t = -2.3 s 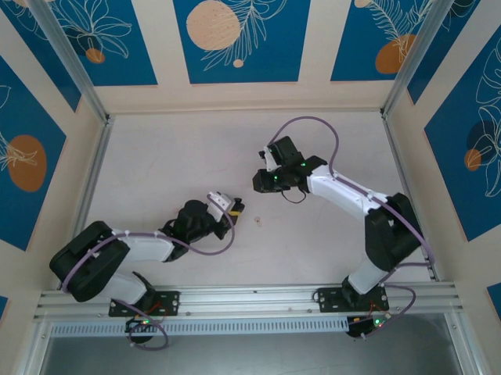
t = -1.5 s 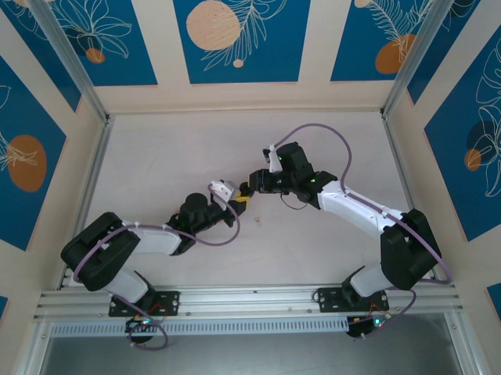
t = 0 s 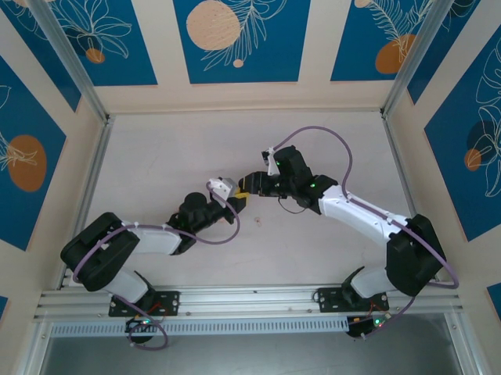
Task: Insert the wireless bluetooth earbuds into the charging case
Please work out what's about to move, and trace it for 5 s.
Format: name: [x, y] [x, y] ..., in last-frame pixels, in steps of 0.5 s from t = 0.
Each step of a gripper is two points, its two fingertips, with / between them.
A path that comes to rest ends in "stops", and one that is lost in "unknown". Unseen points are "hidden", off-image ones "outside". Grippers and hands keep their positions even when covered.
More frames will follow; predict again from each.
black charging case: [245, 187] [252, 190] [258, 193] [261, 193] [270, 187] [283, 183] [289, 188] [294, 193] stops
robot's left gripper: [245, 191]/[248, 193] [252, 195]/[254, 198] [258, 198]/[259, 202] [258, 197]/[260, 201] [265, 189]/[267, 192] [291, 185]/[293, 185] [299, 193]/[302, 193] [294, 199]/[302, 196] [269, 195]/[282, 195] [227, 199]/[243, 203] [210, 213]/[225, 216]
robot's right gripper: [245, 183]/[253, 184] [257, 173]/[268, 174] [256, 179]/[262, 180] [260, 183]/[263, 183] [277, 178]/[282, 179] [320, 170]/[328, 178] [324, 181]/[332, 189] [324, 180]/[331, 189] [323, 179]/[329, 187] [316, 182]/[323, 191] [313, 182]/[320, 190]

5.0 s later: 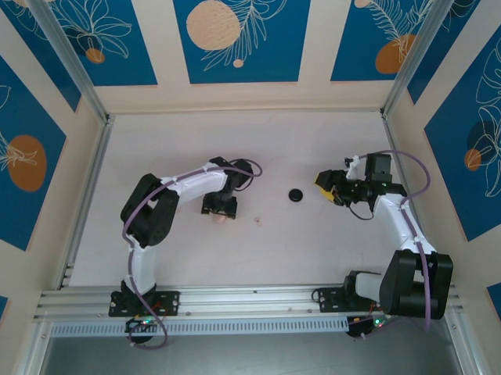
pink charging case: [219, 216] [219, 217] [220, 216] hidden hidden hidden [257, 209] [261, 201] [260, 201] [257, 197] [254, 192]
robot's left gripper: [210, 214]/[225, 216] [212, 217]/[228, 219] [216, 217]/[228, 219] [244, 208]/[251, 217] [252, 208]/[255, 219] [253, 207]/[256, 218] [254, 206]/[257, 218] [245, 192]/[253, 214] [244, 203]/[247, 221] [242, 193]/[247, 214] [247, 184]/[255, 208]
robot's right gripper: [313, 182]/[320, 190] [311, 182]/[318, 190] [309, 182]/[316, 190] [295, 189]/[300, 195] [271, 199]/[275, 205] [257, 208]/[261, 214] [253, 211]/[256, 214] [263, 205]/[264, 205] [264, 206]/[264, 204] [260, 199]/[260, 197] [253, 196]/[255, 196]

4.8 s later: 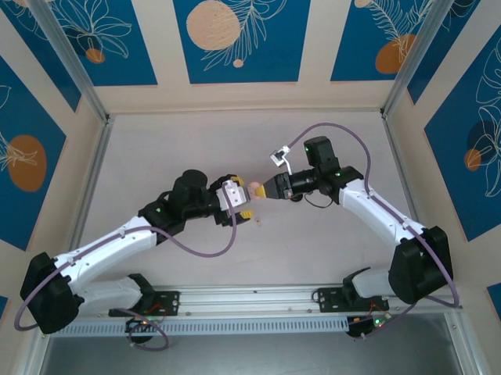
pink charging case: [255, 190] [253, 194] [253, 198] [254, 199] [253, 201] [253, 204] [252, 211] [253, 215] [255, 216] [256, 216] [258, 214]
robot's left gripper: [244, 185]/[252, 210] [249, 183]/[257, 204] [250, 187]/[257, 205] [251, 190]/[257, 207] [252, 189]/[258, 207] [253, 196]/[256, 209] [249, 207]/[249, 219] [254, 211]/[251, 222] [256, 211]/[254, 221] [256, 213]/[253, 223] [251, 202]/[249, 223]
robot's right gripper: [257, 193]/[258, 193] [252, 198]/[254, 199] [255, 198]/[256, 198] [256, 200]/[257, 200] [255, 201]/[257, 201] [258, 200]/[264, 198] [269, 208]/[275, 190] [265, 216]/[263, 199] [261, 218]/[256, 204] [256, 219]/[254, 213] [263, 213]/[261, 207]

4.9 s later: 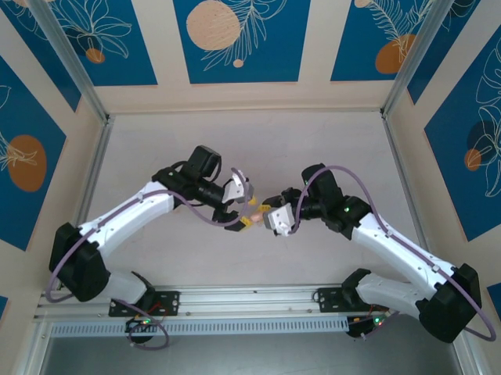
pink charging case: [258, 216] [261, 205] [263, 205] [265, 204] [266, 203] [272, 195] [271, 195] [268, 199] [265, 203] [262, 207] [260, 210]
robot's left gripper: [254, 204]/[251, 224] [249, 198]/[248, 218] [256, 204]/[255, 216] [257, 206]/[257, 211] [262, 203]/[263, 207] [268, 195]/[268, 199] [268, 196]/[268, 200] [264, 200]/[264, 204] [264, 201]/[264, 205] [257, 203]/[258, 217] [258, 208]/[258, 219]
robot's right gripper: [261, 216]/[259, 211] [264, 209]/[263, 203] [262, 211]/[261, 205] [262, 210]/[262, 203] [278, 210]/[277, 195] [278, 209]/[276, 195] [275, 201]/[274, 197] [274, 206]/[272, 195] [271, 203]/[270, 198] [265, 212]/[265, 208] [264, 214]/[264, 209]

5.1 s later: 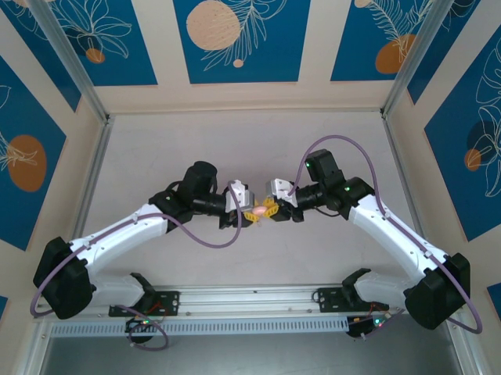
pink charging case: [260, 210] [261, 209] [249, 206] [238, 203] [227, 200] [221, 201] [219, 202] [218, 204] [220, 205] [227, 205] [241, 201]
robot's left gripper: [259, 208]/[259, 218] [260, 210]/[260, 214] [259, 207]/[260, 212] [247, 201]/[248, 205] [227, 204]/[230, 206] [220, 205]/[223, 207] [218, 206]/[221, 208] [218, 208]/[221, 210] [218, 210]/[220, 212] [227, 210]/[229, 212] [240, 205]/[242, 208]
robot's right gripper: [264, 213]/[263, 209] [264, 211]/[263, 199] [269, 196]/[270, 185] [272, 190]/[275, 180] [263, 200]/[270, 198] [256, 213]/[265, 211] [254, 220]/[262, 217] [255, 220]/[261, 218] [256, 221]/[261, 220] [260, 212]/[264, 212] [261, 192]/[265, 192]

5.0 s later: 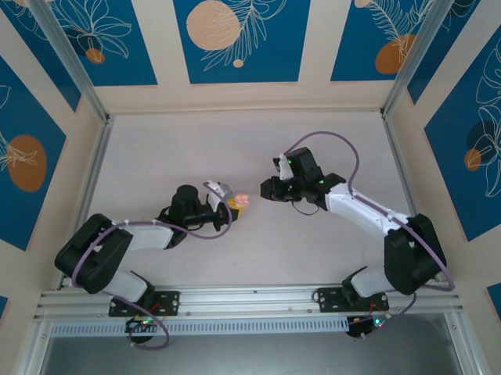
pink charging case: [241, 201] [244, 194] [244, 193] [244, 192] [244, 191] [243, 188] [242, 187] stops
robot's left gripper: [241, 205]/[242, 208] [244, 199]/[246, 202] [244, 197]/[246, 200] [244, 196]/[246, 199] [245, 197]/[247, 200] [245, 193]/[247, 196] stops
robot's right gripper: [261, 192]/[264, 192] [255, 188]/[259, 188] [251, 188]/[255, 188] [249, 189]/[252, 189] [250, 184]/[254, 184] [249, 185]/[253, 185] [245, 185]/[253, 185] [245, 185]/[253, 184] [244, 184]/[253, 184] [252, 177]/[259, 177] [250, 177]/[259, 178]

